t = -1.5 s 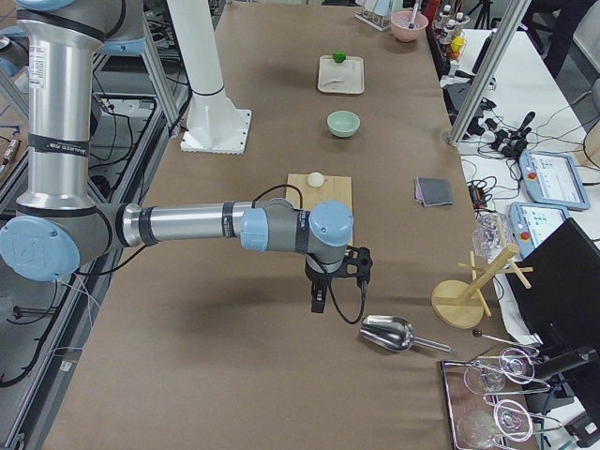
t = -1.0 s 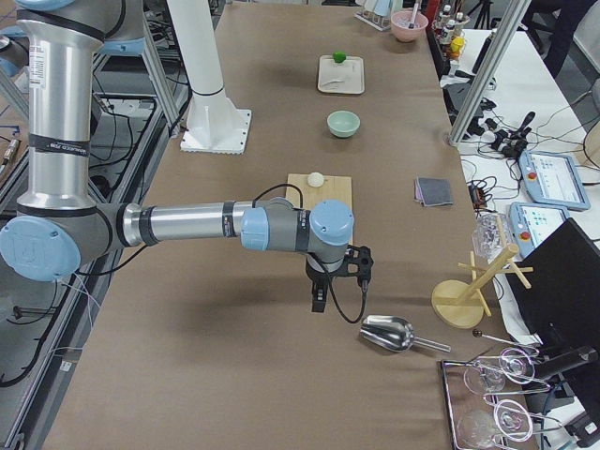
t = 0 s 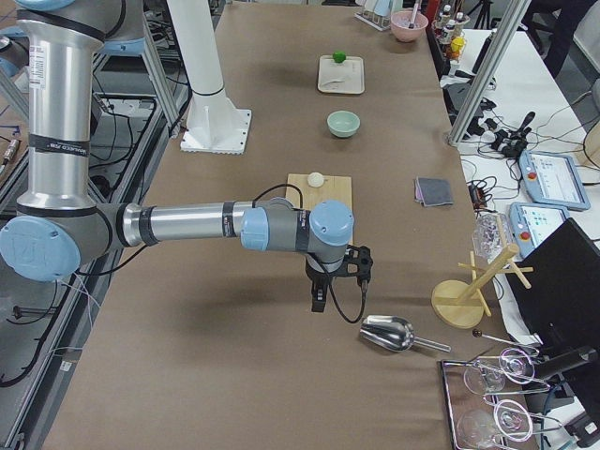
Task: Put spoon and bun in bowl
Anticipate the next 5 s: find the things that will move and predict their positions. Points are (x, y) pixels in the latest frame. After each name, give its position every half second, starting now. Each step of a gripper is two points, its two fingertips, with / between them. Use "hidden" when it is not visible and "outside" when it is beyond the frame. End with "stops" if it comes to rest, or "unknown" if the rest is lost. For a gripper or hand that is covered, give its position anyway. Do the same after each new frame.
robot's left gripper: outside outside outside outside outside outside outside outside outside/(345, 2) outside/(353, 7) (363, 10)/(361, 17)
robot's right gripper: (319, 273)/(317, 305) (319, 273)/(317, 305) (319, 272)/(317, 305) (320, 272)/(319, 304) (321, 271)/(319, 303) (321, 270)/(319, 302) (321, 270)/(319, 302) (321, 269)/(320, 301) (334, 254)/(333, 285) (358, 234)/(365, 263) (362, 224)/(372, 251)

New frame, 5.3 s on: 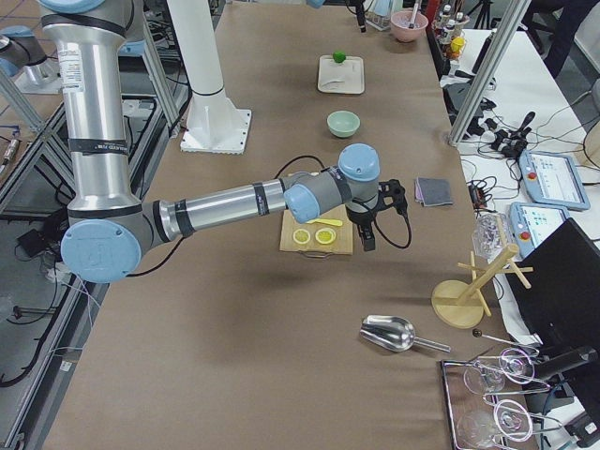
robot's left gripper: (362, 21)/(362, 31) (355, 39)/(359, 48) (347, 54)/(352, 63) (339, 67)/(344, 76) (333, 73)/(337, 83) (331, 74)/(336, 84) (331, 76)/(334, 83) (330, 79)/(332, 83) (331, 78)/(332, 80) (335, 75)/(335, 77) (338, 79)/(339, 80)
robot's right gripper: (359, 220)/(368, 248) (355, 208)/(362, 236) (353, 195)/(356, 222) (347, 190)/(351, 215) (343, 186)/(347, 211) (338, 176)/(341, 200) (337, 174)/(340, 198) (336, 174)/(339, 198) (335, 173)/(338, 197) (332, 171)/(333, 194) (317, 164)/(319, 185)

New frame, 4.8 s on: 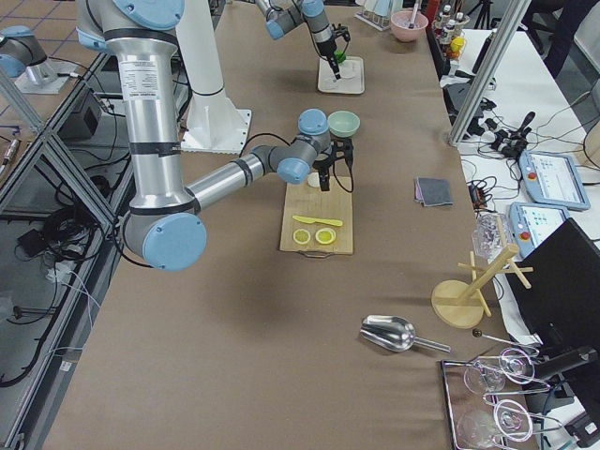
white round bun: (316, 179) (316, 179) (317, 180) (321, 176) (330, 167) (335, 151) (336, 148) (336, 146) (337, 140) (339, 131) (341, 123)
white spoon: (334, 82) (334, 82) (334, 82) (334, 82) (334, 82) hidden hidden hidden hidden hidden (334, 124)
robot's left gripper: (337, 77)/(338, 79) (339, 80)/(340, 81) (340, 82)/(340, 84) (340, 84)/(341, 86) (340, 85)/(341, 87) (338, 94)/(339, 96) (332, 107)/(333, 109) (331, 115)/(331, 117) (333, 114)/(335, 118) (337, 93)/(339, 104) (348, 59)/(348, 73)
robot's right gripper: (325, 167)/(327, 189) (311, 163)/(313, 182) (311, 167)/(313, 183) (316, 175)/(316, 185) (328, 165)/(328, 170) (334, 147)/(334, 151) (335, 142)/(335, 145) (335, 142)/(334, 145) (333, 141)/(332, 143) (335, 129)/(334, 132) (340, 115)/(340, 118)

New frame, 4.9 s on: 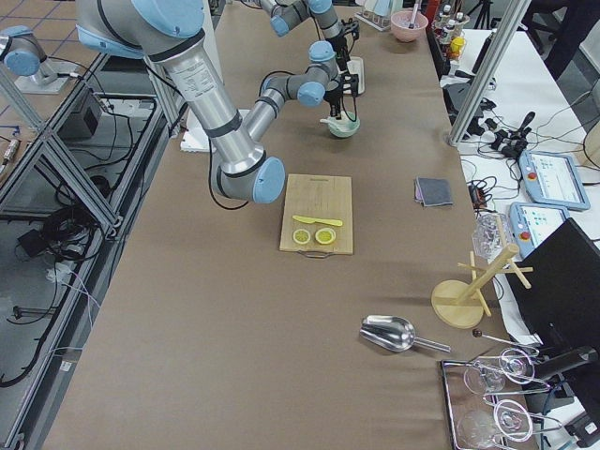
robot's left gripper: (347, 63)/(346, 76) (352, 51)/(351, 65) (354, 49)/(353, 63) (354, 48)/(353, 61) (355, 39)/(354, 53) (360, 3)/(358, 16) outside outside outside outside outside
robot's right gripper: (339, 116)/(339, 119) (345, 114)/(345, 118) (344, 102)/(344, 115) (345, 100)/(347, 117) (343, 142)/(350, 158) (358, 188)/(366, 204) (352, 236)/(358, 261) (348, 284)/(348, 317) (345, 278)/(343, 312) (339, 276)/(336, 308) (335, 278)/(331, 310)

